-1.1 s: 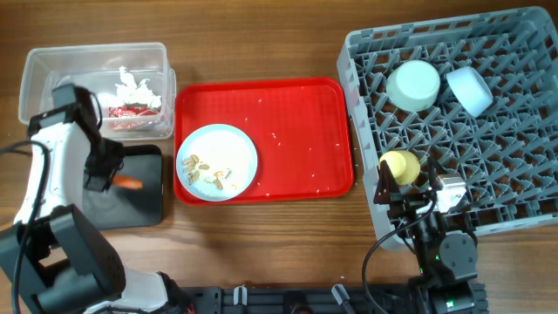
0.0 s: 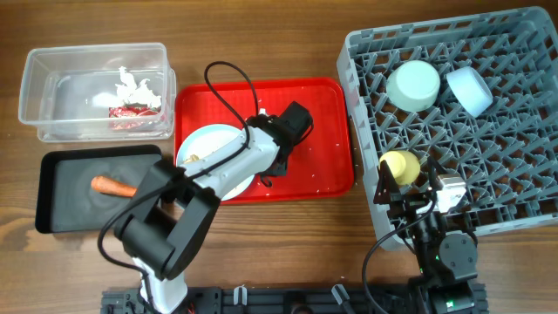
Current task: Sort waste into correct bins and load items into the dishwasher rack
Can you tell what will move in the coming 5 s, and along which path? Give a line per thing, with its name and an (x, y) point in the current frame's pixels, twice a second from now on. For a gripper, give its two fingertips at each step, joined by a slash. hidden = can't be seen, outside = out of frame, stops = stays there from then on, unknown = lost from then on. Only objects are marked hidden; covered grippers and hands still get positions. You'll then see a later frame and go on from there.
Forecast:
light blue plate: (216, 162) (214, 157) (212, 151) (200, 148) (174, 150) (149, 151) (124, 166) (128, 151) (228, 121) (349, 89) (366, 93)
rice and peanut scraps: (209, 168) (207, 163) (205, 157) (192, 157) (166, 166) (139, 175) (129, 185) stops
robot's left gripper: (253, 164)/(263, 165) (257, 160)/(262, 161) (253, 163)/(253, 164) (242, 150)/(242, 150) (191, 143)/(191, 143) (159, 134)/(159, 134) (115, 153)/(115, 153) (118, 151)/(118, 151) (233, 82)/(233, 82) (374, 67)/(374, 67) (349, 89)/(368, 71)

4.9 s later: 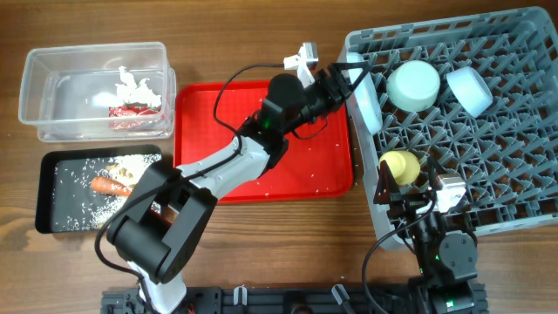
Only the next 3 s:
robot's left gripper: (355, 81)/(368, 68) (267, 115)/(300, 96) (181, 146)/(230, 142) (119, 162)/(175, 160) (153, 166)/(198, 170) (159, 164)/(203, 171) (159, 164)/(203, 171)

